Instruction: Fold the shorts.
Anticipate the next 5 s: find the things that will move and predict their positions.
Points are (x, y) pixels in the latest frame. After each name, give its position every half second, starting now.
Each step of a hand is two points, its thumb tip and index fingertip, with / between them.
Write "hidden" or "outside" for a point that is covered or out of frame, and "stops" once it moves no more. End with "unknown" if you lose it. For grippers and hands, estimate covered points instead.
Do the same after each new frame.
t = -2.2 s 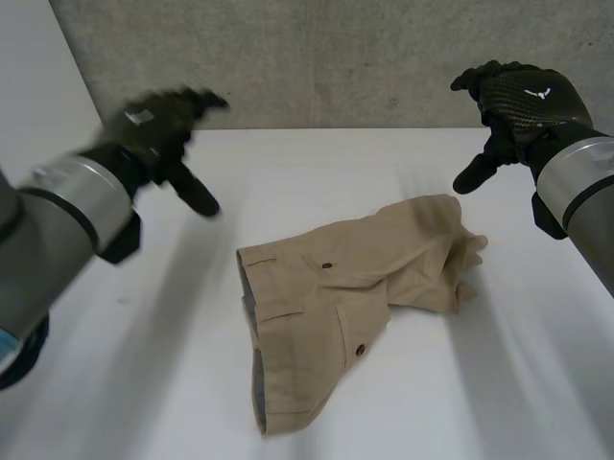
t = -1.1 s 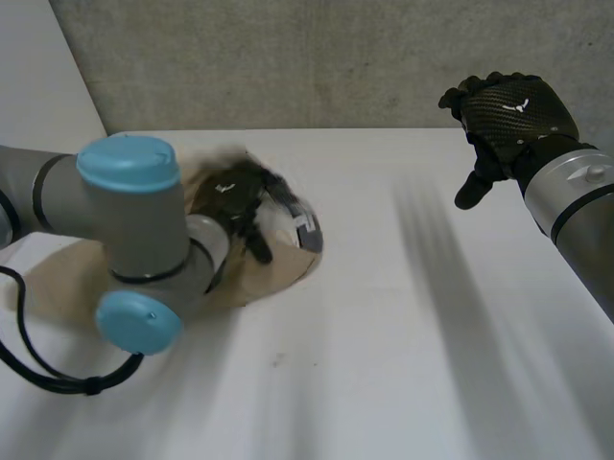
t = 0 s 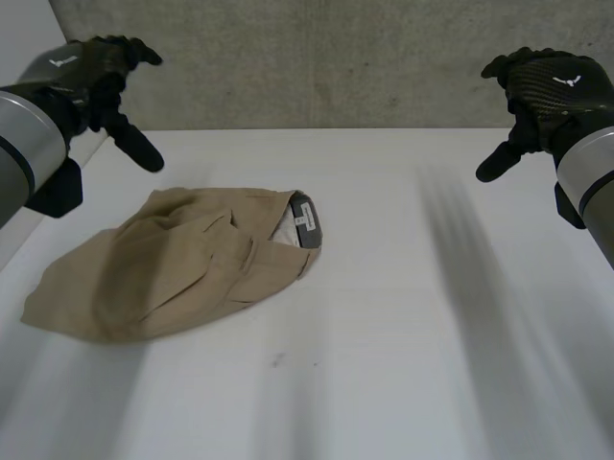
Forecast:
khaki shorts: (173, 264) (173, 264) (177, 259) (213, 248) (260, 276) (262, 278) (287, 280) (312, 280) (312, 277) (308, 245) (314, 184)
left black-gloved robot hand: (158, 167)/(159, 61) (146, 153)/(151, 39) (73, 107)/(55, 2) (129, 189)/(128, 78) (220, 383)/(233, 293) (220, 378)/(228, 317) (228, 315)/(236, 289) (227, 291)/(238, 244) (221, 304)/(229, 248) (210, 249)/(218, 217) (160, 128)/(169, 86)
right black-gloved robot hand: (481, 176)/(484, 74) (407, 212)/(377, 117) (250, 269)/(196, 206) (323, 221)/(303, 187) (392, 246)/(372, 203) (404, 261)/(380, 216) (423, 278)/(395, 237) (424, 277)/(401, 240) (425, 275)/(406, 237) (452, 239)/(425, 196) (517, 135)/(483, 85)

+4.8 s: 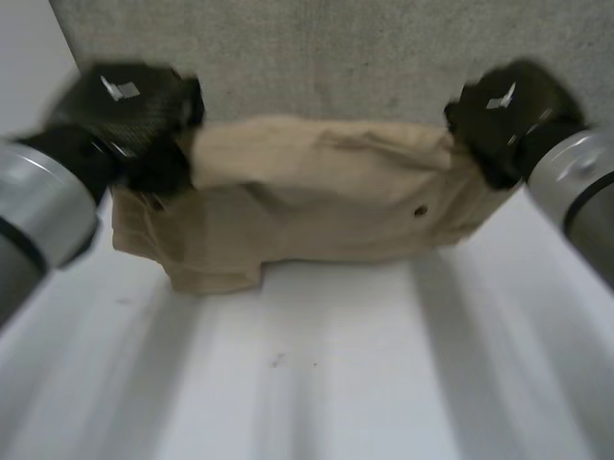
khaki shorts: (302, 196) (328, 172) (333, 155) (315, 125) (331, 222) (343, 305) (366, 274) (360, 245) (360, 252) (369, 254) (391, 258)
left black-gloved robot hand: (180, 180)/(195, 139) (149, 68)/(153, 29) (186, 46)/(189, 21) (188, 129)/(188, 93) (197, 304)/(207, 271) (199, 369)/(226, 340) (238, 241)/(250, 215) (262, 194)/(274, 144) (260, 238)/(275, 148) (256, 300)/(267, 207) (250, 301)/(260, 209)
right black-gloved robot hand: (495, 182)/(458, 136) (521, 89)/(493, 37) (444, 96)/(428, 53) (439, 134)/(424, 92) (467, 268)/(441, 226) (518, 362)/(469, 317) (494, 269)/(470, 233) (471, 207)/(461, 153) (487, 231)/(479, 168) (521, 272)/(507, 236) (587, 247)/(567, 204)

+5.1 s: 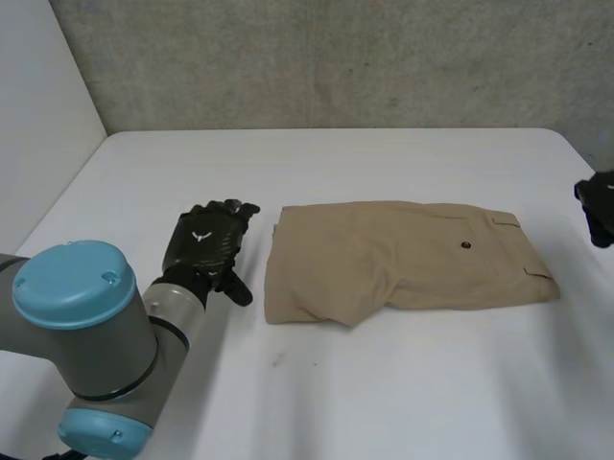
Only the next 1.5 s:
khaki shorts: (395, 259) (395, 259) (408, 261) (420, 264)
right black-gloved robot hand: (601, 241)/(579, 197) (486, 241)/(472, 167) (529, 260)/(517, 207) (572, 280)/(562, 248)

